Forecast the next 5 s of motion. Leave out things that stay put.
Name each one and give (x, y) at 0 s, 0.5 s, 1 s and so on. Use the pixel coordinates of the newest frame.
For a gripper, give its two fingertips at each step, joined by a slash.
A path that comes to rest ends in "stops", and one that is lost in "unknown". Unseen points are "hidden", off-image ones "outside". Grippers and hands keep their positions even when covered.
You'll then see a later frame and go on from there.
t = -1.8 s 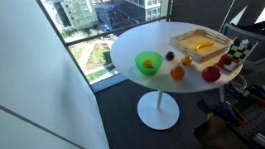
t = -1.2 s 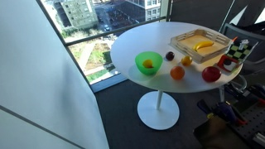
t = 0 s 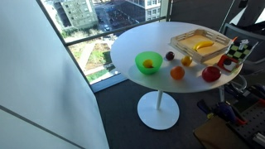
gripper: outside/(243, 8) (245, 6)/(230, 12) (241, 10)/(224, 15) (236, 17)/(218, 20) (235, 19)/(217, 23) (234, 20)/(217, 23) (231, 26)/(213, 29) (225, 32)/(208, 34) (220, 36)/(203, 37) (215, 39)/(199, 39) (211, 41)/(196, 41)

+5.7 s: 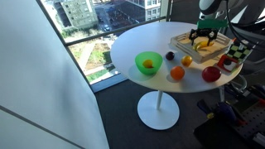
yellow banana: (203, 45) (203, 45) (202, 45) (199, 43) (199, 39) (196, 35) (191, 33) (185, 34) (181, 37) (179, 42) (178, 47)
gripper: (207, 45)/(192, 45) (206, 47)/(192, 47) (202, 49)/(194, 49) (200, 48)/(194, 48) (201, 44)/(194, 44) (199, 38)/(192, 38) (193, 35)/(186, 36) (187, 38)/(182, 40) (183, 41)/(178, 43) (180, 45)/(175, 48) (180, 50)/(175, 53)

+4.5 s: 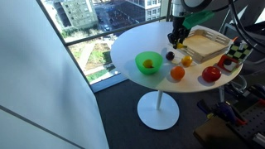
yellow banana: (179, 42) (178, 47) (179, 50) (176, 57) stops
gripper: (180, 46)/(175, 48) (180, 51)/(175, 53) (180, 53)/(175, 56) (183, 52)/(174, 56) (185, 50)/(173, 56) (186, 47)/(174, 52) (187, 43)/(174, 48) (188, 43)/(176, 49) (188, 44)/(176, 49) (187, 44)/(174, 49) (183, 44)/(170, 49)

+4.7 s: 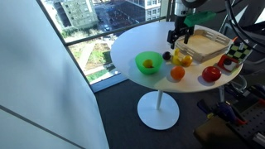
dark purple plum: (166, 56) (166, 56) (166, 56) (166, 56) (167, 56) (167, 56) (167, 56) (166, 55) (166, 54) (168, 50) (171, 45)
gripper: (185, 44)/(173, 49) (181, 45)/(169, 50) (177, 47)/(166, 52) (175, 49)/(163, 54) (173, 50)/(162, 55) (172, 51)/(162, 56) (172, 52)/(162, 57) (170, 54)/(163, 57) (170, 52)/(163, 55) (172, 49)/(165, 52) (174, 43)/(167, 46)

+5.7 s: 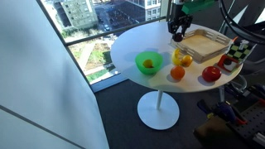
dark purple plum: (178, 37) (187, 36) (195, 36) (200, 39) (204, 41) (203, 43) (203, 45) (209, 51) (210, 47) (205, 43) (197, 40)
gripper: (182, 36)/(174, 39) (192, 34)/(183, 37) (201, 35)/(192, 37) (207, 39)/(198, 41) (210, 41)/(200, 43) (209, 43)/(200, 45) (208, 45)/(199, 47) (210, 45)/(195, 47) (207, 43)/(193, 46) (206, 39)/(191, 42) (209, 35)/(193, 39)

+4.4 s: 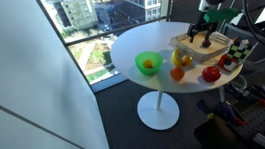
dark purple plum: (206, 43) (199, 41) (194, 39) (193, 38) stops
gripper: (206, 40)/(191, 42) (208, 36)/(193, 39) (213, 33)/(197, 37) (216, 30)/(201, 34) (217, 30)/(201, 34) (217, 30)/(201, 35) (222, 32)/(206, 37) (228, 32)/(213, 37) (237, 32)/(222, 38) (244, 34)/(229, 40) (246, 37)/(232, 43)

